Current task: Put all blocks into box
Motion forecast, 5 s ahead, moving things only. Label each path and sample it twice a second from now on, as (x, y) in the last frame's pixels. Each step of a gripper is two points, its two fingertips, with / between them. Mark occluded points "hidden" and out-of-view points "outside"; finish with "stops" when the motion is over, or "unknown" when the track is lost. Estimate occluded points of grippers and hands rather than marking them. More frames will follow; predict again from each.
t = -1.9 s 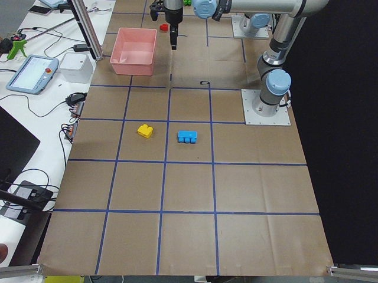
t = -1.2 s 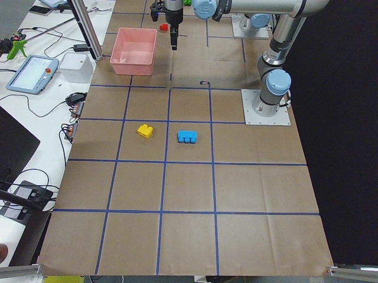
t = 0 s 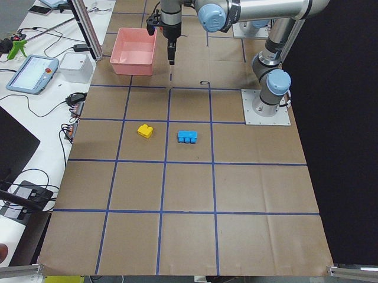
blue block: (187, 137) (187, 137) (187, 137) (187, 137) (187, 137) (187, 137) (187, 137) (187, 137) (185, 136) (179, 132) (161, 112)
robot's left gripper: (172, 64)/(174, 51) (170, 110)/(170, 93) (172, 124)/(171, 107) (175, 132)/(174, 117) (178, 138)/(177, 123) (182, 142)/(182, 127) (185, 146)/(185, 131) (185, 146)/(185, 132) (185, 144)/(184, 134) (177, 141)/(177, 131) (157, 122)/(159, 111)
robot's right gripper: outside outside outside outside outside outside outside (185, 0)/outside (187, 2)/outside stops

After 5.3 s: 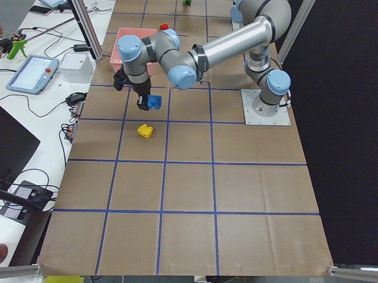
blue block: (152, 102) (145, 79) (138, 55) (136, 57) hidden hidden hidden hidden hidden hidden hidden
green block: (187, 1) hidden hidden hidden hidden hidden (144, 60) stops
robot's left gripper: (146, 109)/(148, 98) (132, 68)/(133, 59) (134, 48)/(134, 41) (133, 57)/(132, 50) (130, 52)/(129, 41) (128, 54)/(127, 42) (125, 80)/(127, 67) (125, 109)/(134, 95) (131, 122)/(144, 110) (136, 129)/(147, 118) (138, 135)/(149, 124)
robot's right gripper: (188, 2)/outside outside outside (155, 0)/outside (153, 14)/(148, 9) (142, 27)/(137, 23) (138, 35)/(131, 29) (138, 27)/(131, 20) (153, 6)/outside (160, 11)/(157, 2) (164, 20)/(164, 11)

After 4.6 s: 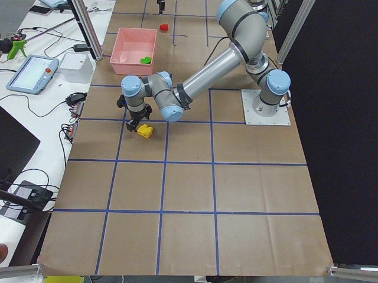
yellow block: (145, 131) (145, 131) (145, 131) (144, 131) (138, 122) (133, 101) (129, 73) (129, 59) (132, 57) (134, 54) (134, 53)
robot's left gripper: (136, 130)/(148, 119) (138, 136)/(149, 124) (142, 137)/(151, 127) (142, 136)/(149, 129) (135, 130)/(142, 122) (130, 108)/(136, 98) (129, 79)/(130, 70) (131, 59)/(129, 51) (132, 57)/(130, 50) (133, 53)/(129, 43) (133, 49)/(131, 37)
robot's right gripper: (161, 13)/(158, 4) (165, 20)/(164, 11) (165, 28)/(166, 19) (167, 32)/(167, 24) (167, 32)/(167, 28) (165, 30)/(165, 27) (159, 14)/(159, 11) (155, 1)/outside (149, 5)/(148, 2) (146, 11)/(145, 10) (144, 26)/(143, 25)

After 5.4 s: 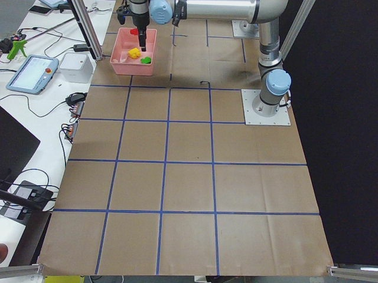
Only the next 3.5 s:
red block: (135, 31) (139, 50) (141, 56) stops
robot's left gripper: (144, 52)/(145, 40) (161, 47)/(162, 36) (165, 47)/(166, 35) stops
robot's right gripper: (139, 29)/(138, 27) (139, 27)/(135, 23) (148, 20)/(144, 14) (180, 5)/outside outside outside stops

